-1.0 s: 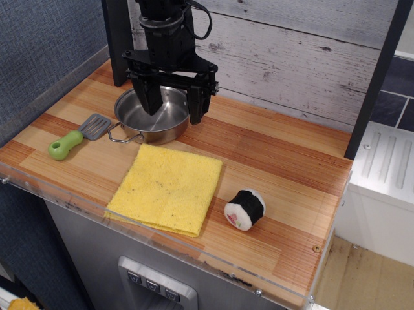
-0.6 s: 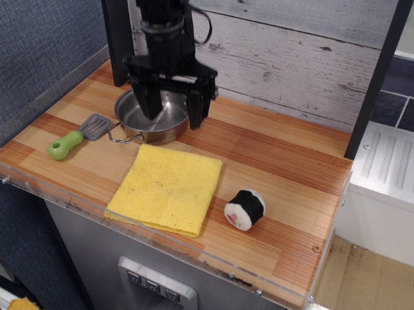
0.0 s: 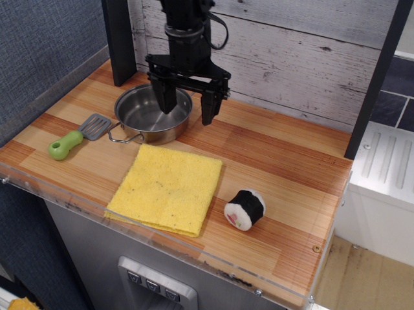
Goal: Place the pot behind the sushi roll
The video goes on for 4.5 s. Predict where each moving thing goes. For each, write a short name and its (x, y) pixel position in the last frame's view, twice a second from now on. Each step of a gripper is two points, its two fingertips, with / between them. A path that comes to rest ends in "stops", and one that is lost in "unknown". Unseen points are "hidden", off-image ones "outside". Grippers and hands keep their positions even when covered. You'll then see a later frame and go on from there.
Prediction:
steel pot with two handles: (153, 115) (153, 114) (159, 114) (197, 121) (258, 141) (265, 152) (267, 156) stops
black robot gripper: (168, 113)/(207, 124) (175, 124)/(205, 135) (184, 127)/(196, 132) (222, 129)/(231, 134) (287, 154)/(296, 158) (275, 154)/(297, 163) (246, 136)/(292, 151) (199, 114)/(243, 129) (174, 110)/(214, 123) (174, 110)/(214, 123)

